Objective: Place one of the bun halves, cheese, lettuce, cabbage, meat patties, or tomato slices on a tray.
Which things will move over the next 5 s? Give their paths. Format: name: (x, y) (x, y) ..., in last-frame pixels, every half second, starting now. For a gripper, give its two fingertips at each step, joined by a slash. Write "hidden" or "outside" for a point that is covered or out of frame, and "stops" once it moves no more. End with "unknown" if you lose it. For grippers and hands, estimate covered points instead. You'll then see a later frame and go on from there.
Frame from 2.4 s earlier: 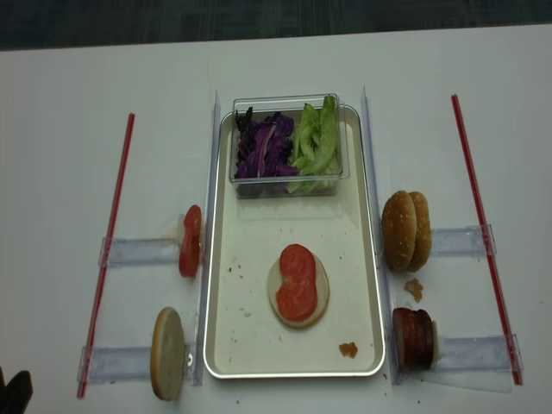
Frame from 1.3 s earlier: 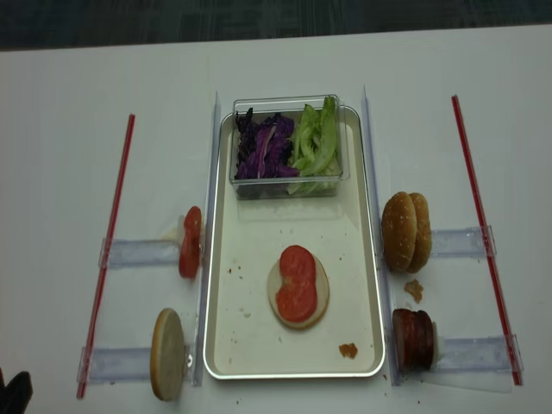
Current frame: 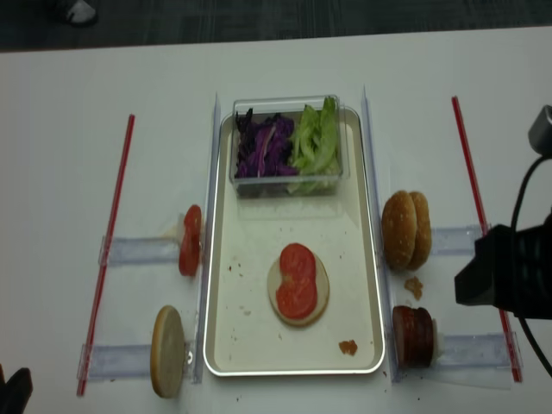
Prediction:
right gripper: (456, 298)/(505, 304) (416, 345)/(459, 351) (387, 341)/(430, 343) (384, 328)/(425, 333) (379, 330)/(420, 335) (374, 334)/(416, 338) (370, 337)/(416, 340) (369, 339)/(414, 341) (381, 338)/(410, 339) (393, 337)/(405, 337) (396, 336)/(406, 336)

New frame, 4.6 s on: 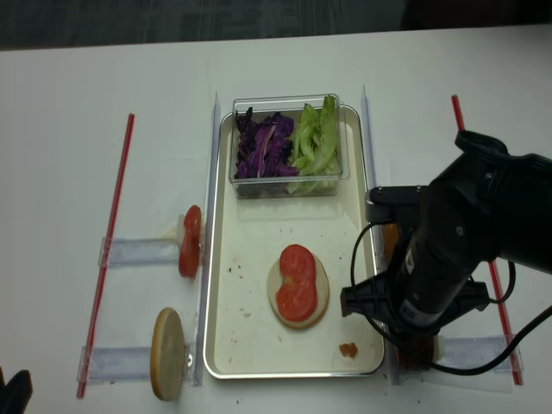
round meat slice: (401, 339) (402, 341) (403, 343) (389, 329) (361, 304) (326, 283) (294, 287) (283, 276) (287, 279) stops
right gripper: (395, 336)/(405, 336) (396, 336)/(406, 336) (398, 335)/(407, 335) (385, 318)/(395, 319) (358, 293)/(367, 295) (324, 278)/(332, 281) (294, 282)/(301, 287) (283, 272)/(289, 277) (287, 274)/(293, 279) stops

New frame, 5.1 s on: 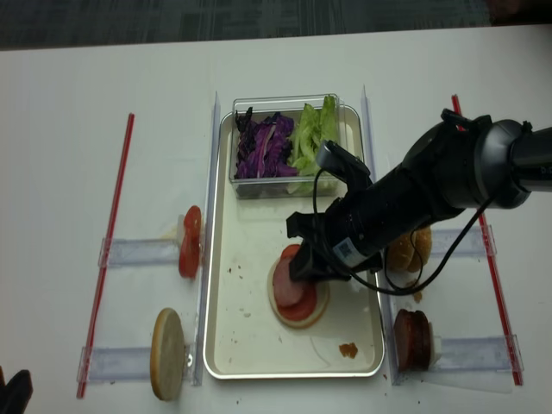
right gripper: (290, 275)/(297, 281) (294, 273)/(318, 280) (311, 256)/(345, 257) (330, 228)/(373, 222) (342, 197)/(390, 188) (375, 154)/(426, 148) (440, 134)/(491, 130) (505, 143)/(550, 139) (524, 145)/(550, 141) outside outside

